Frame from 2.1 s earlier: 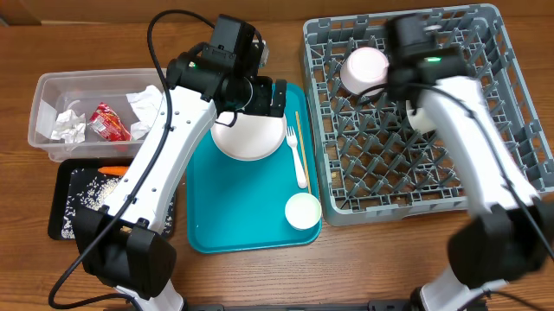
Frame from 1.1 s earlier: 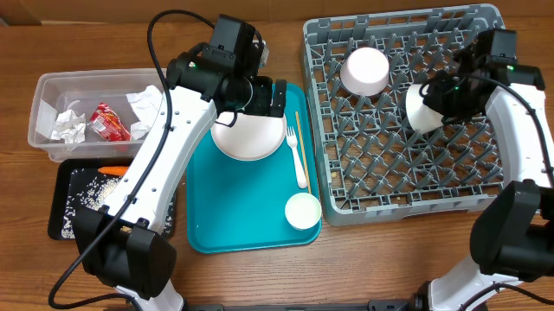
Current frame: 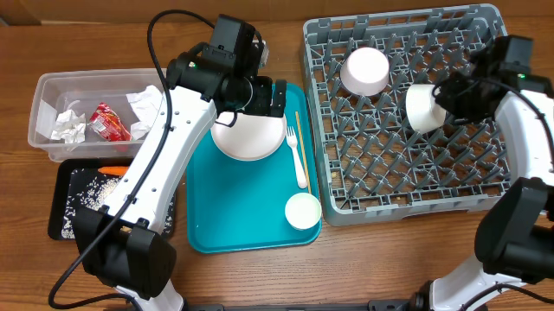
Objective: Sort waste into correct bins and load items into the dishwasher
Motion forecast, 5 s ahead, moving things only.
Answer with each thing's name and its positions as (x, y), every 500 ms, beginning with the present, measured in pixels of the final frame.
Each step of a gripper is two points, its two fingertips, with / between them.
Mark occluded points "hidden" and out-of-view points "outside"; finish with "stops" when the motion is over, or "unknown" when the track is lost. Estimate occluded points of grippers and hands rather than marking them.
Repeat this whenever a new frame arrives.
white bowl: (425, 108) (415, 106) stops
white paper cup: (303, 211) (303, 211) (303, 211) (303, 211) (303, 211) (303, 211) (303, 211) (301, 210) (296, 210) (288, 193) (283, 142)
robot's left gripper: (241, 101)/(284, 103) (241, 101)/(284, 103) (241, 100)/(284, 103) (241, 100)/(284, 103) (248, 116)/(286, 118) (258, 170)/(283, 174) (261, 195)/(288, 201) (263, 201)/(288, 206) (268, 204)/(286, 207) (275, 202)/(275, 202) (264, 142)/(264, 142)
robot's right gripper: (438, 101)/(438, 101) (419, 109)/(419, 109) (408, 93)/(415, 97) (385, 133)/(406, 140) (385, 160)/(403, 165) (386, 160)/(403, 166) (385, 158)/(403, 164) (384, 157)/(404, 162) (384, 156)/(404, 162) (383, 156)/(405, 162) (373, 152)/(416, 164)

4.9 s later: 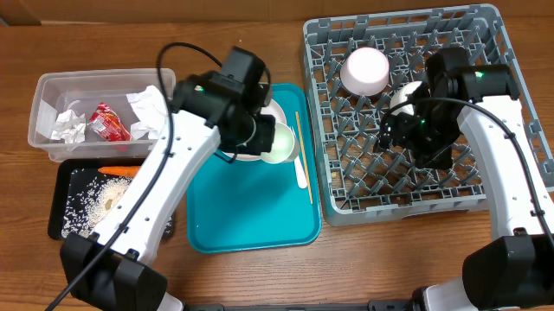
white paper cup: (279, 143) (293, 137) (280, 134) (297, 137) (299, 130) (296, 125) (297, 124) (302, 125) stops
robot's left gripper: (263, 146)/(263, 146) (279, 136)/(279, 136) (269, 130)/(269, 130) (292, 130)/(292, 130) (293, 118)/(293, 118) (287, 116)/(287, 116) (287, 113)/(287, 113) (290, 113)/(290, 113) (296, 116)/(296, 116) stops
robot's right gripper: (373, 152)/(416, 164) (362, 156)/(396, 162) (334, 158)/(347, 147) (331, 143)/(332, 125) (322, 147)/(321, 126) (317, 149)/(314, 129) (316, 147)/(313, 124) (316, 146)/(313, 120) (312, 147)/(307, 121) (306, 146)/(302, 128) (305, 146)/(302, 128)

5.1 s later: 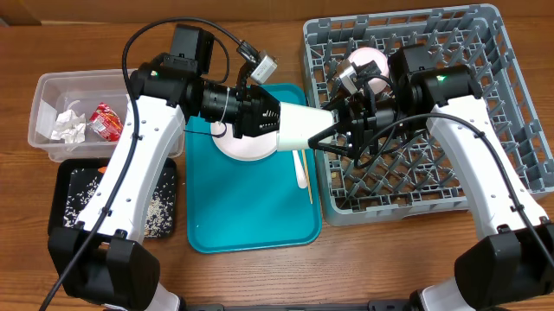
robot's left gripper: (292, 116)/(294, 119) (287, 114)/(293, 122) (289, 117)/(289, 118) (287, 117)/(287, 118) (284, 116)/(285, 117) (284, 117)/(285, 118) (285, 117)/(286, 119) (284, 118)/(285, 120) (280, 115)/(287, 122) (275, 115)/(282, 122) (265, 111)/(273, 118)

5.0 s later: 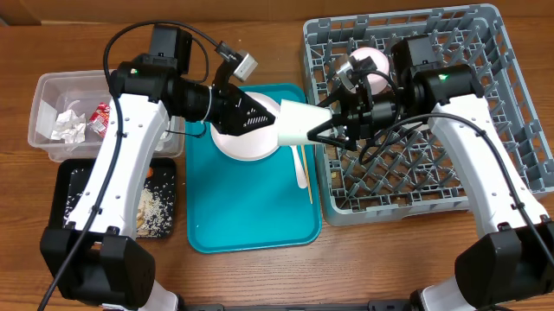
white paper cup: (305, 123) (342, 120) (378, 117) (392, 134) (395, 147) (393, 154) (389, 157) (388, 157) (388, 154) stops
robot's left gripper: (265, 111)/(273, 118) (256, 111)/(265, 117) (242, 114)/(255, 119) (236, 114)/(256, 120) (231, 113)/(261, 122) (211, 113)/(246, 124) (204, 113)/(241, 124) stops
robot's right gripper: (305, 137)/(306, 119) (333, 114)/(351, 112) (369, 120)/(395, 124) (382, 139)/(410, 143) (384, 145)/(413, 150) (382, 153)/(410, 158) (378, 158)/(405, 163) (378, 156)/(404, 161) (378, 154)/(406, 158) (374, 156)/(402, 159) (374, 156)/(401, 159)

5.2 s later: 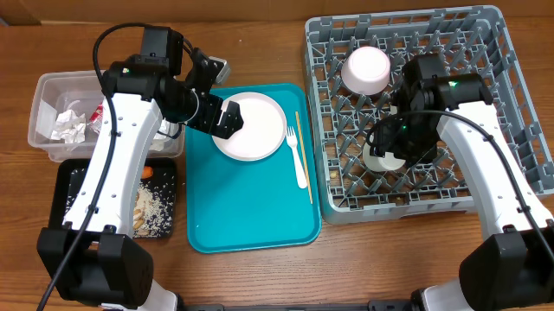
white paper cup: (384, 153) (383, 155) (382, 158) (381, 159) (378, 160) (370, 161) stops
robot's left gripper: (204, 113)/(241, 124) (204, 113)/(241, 124) (204, 113)/(241, 124) (204, 113)/(241, 124) (204, 113)/(241, 124) (204, 113)/(241, 124) (204, 113)/(241, 124) (204, 113)/(241, 124) (203, 92)/(241, 105) (202, 107)/(241, 113) (202, 118)/(223, 116)
robot's right gripper: (374, 155)/(401, 158) (373, 157)/(400, 160) (372, 161)/(398, 164) (372, 162)/(399, 165) (370, 160)/(396, 163) (361, 158)/(402, 162) (360, 108)/(406, 113) (287, 142)/(329, 135) (294, 164)/(338, 154) (303, 169)/(347, 159) (305, 168)/(349, 158)

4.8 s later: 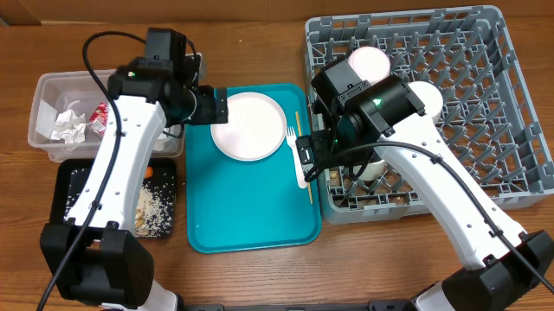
pale pink plate: (248, 126) (248, 126) (248, 126) (248, 126) (248, 126) (251, 128) (253, 130) (248, 124) (255, 123) (271, 130) (276, 132)
robot's left gripper: (187, 116)/(227, 111) (205, 123)/(224, 121) (200, 116)/(229, 115) (205, 121)/(228, 120) (210, 136)/(230, 135) (215, 136)/(224, 135) (219, 135)/(219, 135) (210, 122)/(210, 122) (210, 120)/(210, 120) (228, 125)/(228, 125) (234, 125)/(234, 125)
robot's right gripper: (304, 169)/(349, 158) (304, 167)/(348, 156) (303, 166)/(347, 155) (303, 166)/(347, 155) (303, 166)/(348, 155) (303, 166)/(347, 155) (303, 166)/(348, 156) (303, 162)/(347, 152) (307, 134)/(350, 130) (305, 130)/(333, 129) (308, 127)/(326, 126)

